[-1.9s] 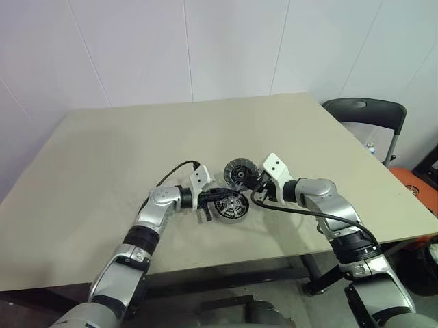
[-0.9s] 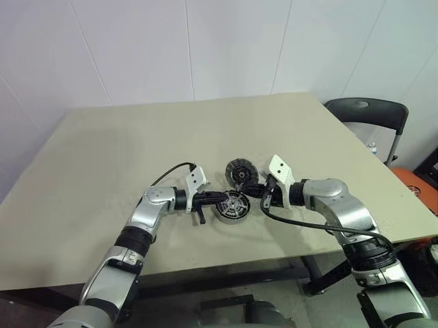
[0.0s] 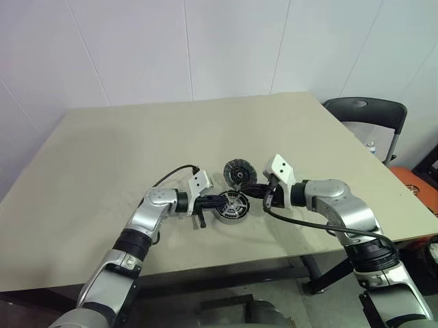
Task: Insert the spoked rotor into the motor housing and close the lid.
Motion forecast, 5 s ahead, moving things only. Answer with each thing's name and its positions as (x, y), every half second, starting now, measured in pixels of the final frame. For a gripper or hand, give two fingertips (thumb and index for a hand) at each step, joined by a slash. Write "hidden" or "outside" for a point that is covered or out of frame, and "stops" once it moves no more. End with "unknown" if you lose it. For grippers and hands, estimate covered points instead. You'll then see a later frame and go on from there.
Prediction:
grey motor housing with hinged lid: (235, 193) (236, 191) (236, 191) (233, 194) (233, 204) (235, 211) (238, 213) (237, 219) stops
silver spoked rotor: (232, 205) (233, 204) (232, 204) (230, 206) (231, 213) (235, 217) (238, 218) (238, 222) stops
left gripper: (229, 201)/(228, 199) (204, 203)/(203, 201) (192, 196)/(191, 194) (188, 192)/(187, 190) (190, 192)/(188, 190) (191, 191)/(189, 190) (191, 192)/(190, 191) (191, 194)/(190, 193) (191, 195)/(190, 194) stops
right gripper: (240, 190)/(242, 187) (263, 181)/(269, 169) (246, 181)/(256, 167) (238, 177)/(245, 168) (240, 184)/(245, 177) (242, 191)/(246, 183) (243, 194)/(246, 186) (247, 211)/(248, 195) (248, 218)/(250, 196) (260, 213)/(263, 193) (260, 193)/(265, 176)

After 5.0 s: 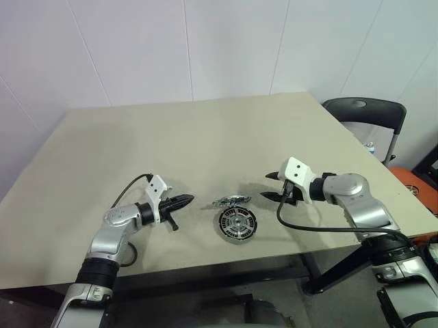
blue spray can: (368, 152) (368, 152) (375, 145) (367, 146) (362, 148) (364, 148) (398, 147) hidden hidden hidden hidden
right gripper: (260, 193)/(265, 176) (233, 178)/(236, 176) (233, 190)/(236, 189) (228, 197)/(231, 195) (230, 209)/(232, 202) (230, 221)/(233, 202) (229, 229)/(233, 202) (229, 231)/(232, 208) (233, 229)/(235, 207) stops
human hand: outside (372, 150)/(365, 137) (381, 146)/(375, 134) (373, 148)/(362, 135) (368, 150)/(354, 137) (370, 151)/(357, 140) (413, 137)/(396, 128) outside outside outside outside

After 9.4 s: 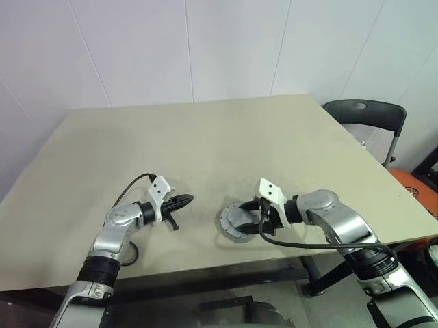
grey motor housing with hinged lid: (240, 223) (241, 223) (242, 223) (243, 223) (243, 223) (243, 223) (243, 223) (243, 224) (242, 224) (240, 224) (227, 220)
left gripper: (194, 197)/(192, 195) (194, 197)/(192, 196) (194, 197)/(192, 196) (196, 198)/(194, 196) (227, 201)/(226, 199) (235, 208)/(234, 205) (238, 215)/(236, 212) (238, 215)/(237, 213) (238, 215)/(236, 212) (235, 213)/(234, 211) (228, 206)/(226, 204)
right gripper: (235, 228)/(238, 207) (236, 228)/(239, 207) (237, 229)/(240, 207) (238, 229)/(241, 207) (238, 229)/(241, 207) (238, 229)/(241, 206) (238, 230)/(242, 206) (247, 231)/(253, 210) (260, 231)/(268, 218) (249, 233)/(257, 228) (229, 213)/(235, 218)

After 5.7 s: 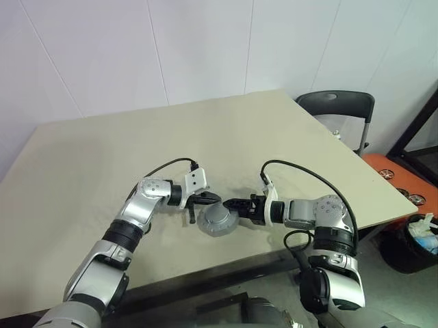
grey motor housing with hinged lid: (218, 219) (216, 215) (211, 191) (224, 159) (224, 159) (219, 163) (219, 159) (207, 156) (204, 147) (178, 150) (136, 169)
left gripper: (221, 200)/(220, 197) (214, 196)/(213, 193) (202, 179)/(199, 176) (186, 168)/(184, 172) (206, 160)/(202, 169) (221, 151)/(214, 166) (220, 143)/(216, 158) (205, 142)/(203, 157) (199, 134)/(197, 148) (171, 137)/(171, 151) (129, 157)/(132, 170)
right gripper: (222, 204)/(228, 212) (220, 198)/(225, 206) (218, 177)/(222, 187) (233, 148)/(233, 160) (231, 147)/(231, 159) (226, 150)/(227, 163) (227, 147)/(228, 159) (215, 142)/(217, 154) (223, 130)/(226, 146) (227, 125)/(230, 143) (224, 126)/(228, 143)

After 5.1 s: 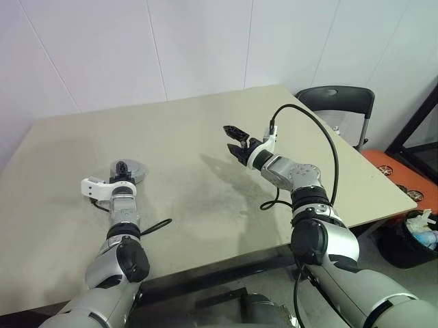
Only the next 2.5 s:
grey motor housing with hinged lid: (128, 173) (124, 178) (120, 182) (122, 182) (126, 180) (130, 178)
left gripper: (121, 161)/(125, 174) (118, 165)/(121, 181) (107, 172)/(112, 193) (108, 176)/(111, 192) (144, 166)/(135, 169) (181, 156)/(159, 146)
right gripper: (223, 126)/(227, 143) (224, 126)/(228, 143) (224, 128)/(228, 145) (227, 136)/(234, 147) (233, 148)/(246, 146) (240, 161)/(259, 146)

